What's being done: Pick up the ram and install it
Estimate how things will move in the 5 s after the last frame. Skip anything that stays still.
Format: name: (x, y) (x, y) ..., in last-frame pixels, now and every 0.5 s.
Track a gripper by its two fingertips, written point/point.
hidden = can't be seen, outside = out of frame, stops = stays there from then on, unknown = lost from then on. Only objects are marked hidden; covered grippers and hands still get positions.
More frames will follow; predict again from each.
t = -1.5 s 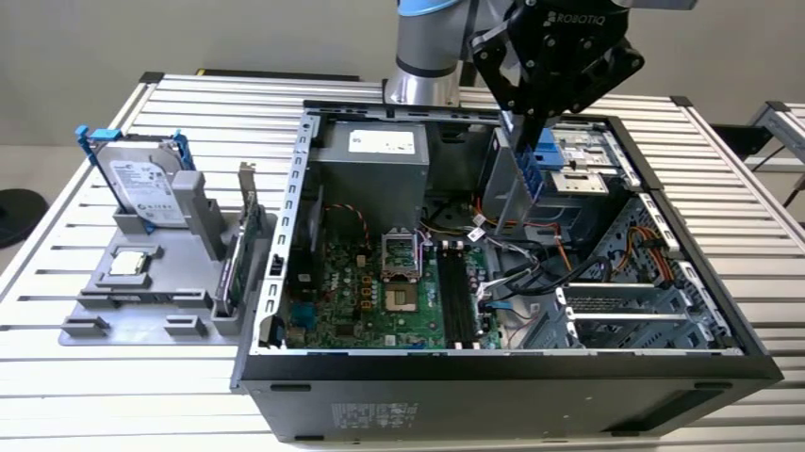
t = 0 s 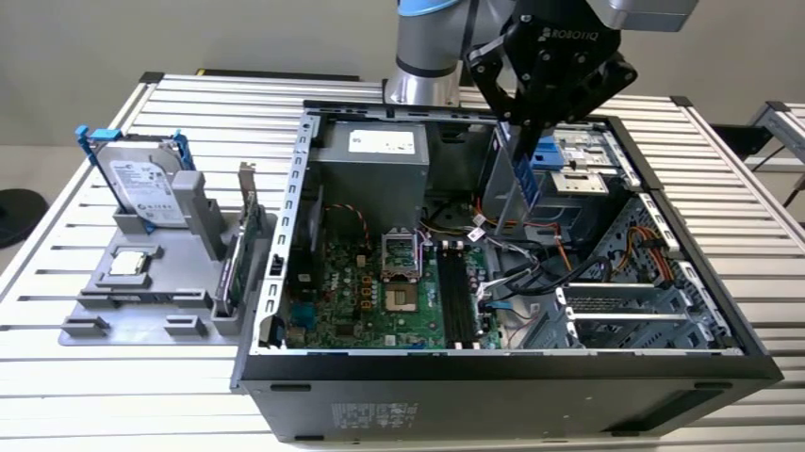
blue RAM stick: (518, 166) (518, 168) (517, 170) (516, 172) (516, 175) (515, 177) (515, 179) (514, 181) stops
gripper: (518, 155)/(518, 155) (518, 156)/(518, 156) (517, 158)/(517, 158) (516, 161)/(516, 161) (515, 163)/(515, 163) (514, 165)/(514, 165) (514, 167)/(514, 167) (513, 170)/(513, 170) stops

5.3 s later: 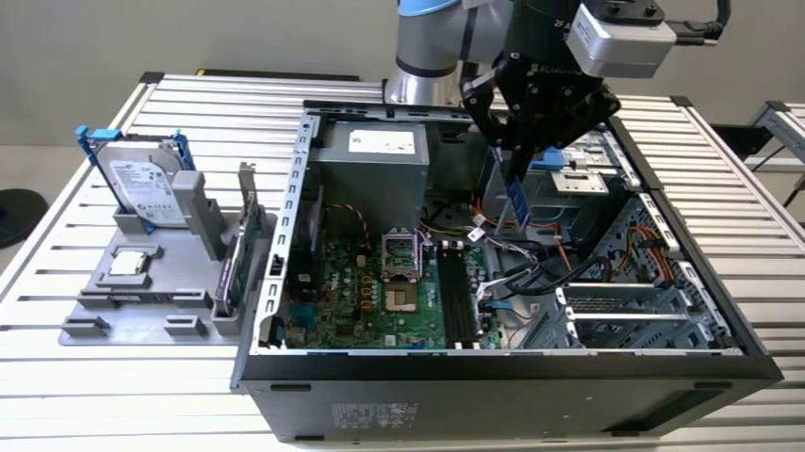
blue RAM stick: (512, 187) (511, 189) (510, 192) (509, 194) (509, 195) (508, 197) (507, 199) (507, 201) stops
gripper: (510, 176)/(510, 176) (509, 178)/(509, 178) (509, 180)/(509, 180) (508, 182)/(508, 182) (507, 183)/(507, 183) (507, 185)/(507, 185) (506, 187)/(506, 187) (506, 188)/(506, 188) stops

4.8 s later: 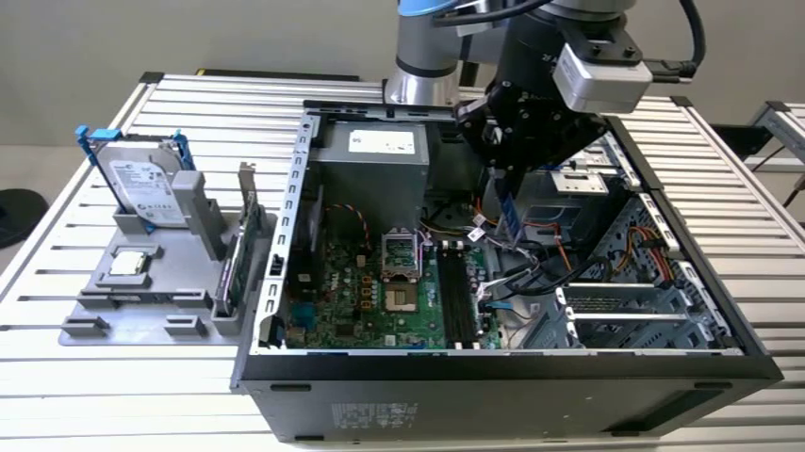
blue RAM stick: (506, 206) (505, 208) (504, 209) (504, 211) (503, 213) (502, 214) (502, 216) (501, 218) stops
gripper: (504, 193)/(504, 193) (503, 195)/(503, 195) (503, 196)/(503, 196) (502, 198)/(502, 198) (501, 200)/(501, 200) (501, 201)/(501, 201) (500, 203)/(500, 203) (500, 205)/(500, 205) stops

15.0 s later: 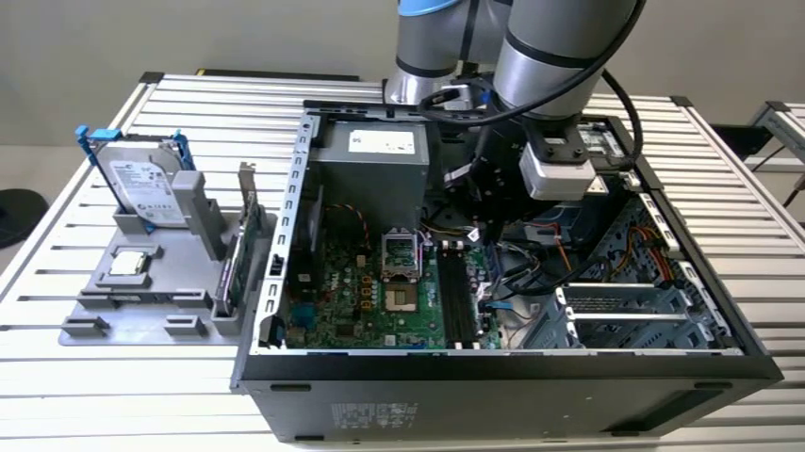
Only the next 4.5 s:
blue RAM stick: (489, 254) (488, 256) (487, 258) (486, 261) (485, 265) (485, 269) (484, 273) (483, 276) (482, 280) (481, 284)
gripper: (487, 238)/(487, 238) (486, 242)/(486, 242) (485, 245)/(485, 245) (485, 246)/(485, 246) (484, 249)/(484, 249) (483, 253)/(483, 253) (482, 259)/(482, 259) (482, 264)/(482, 264) (481, 268)/(481, 268) (480, 272)/(480, 272)

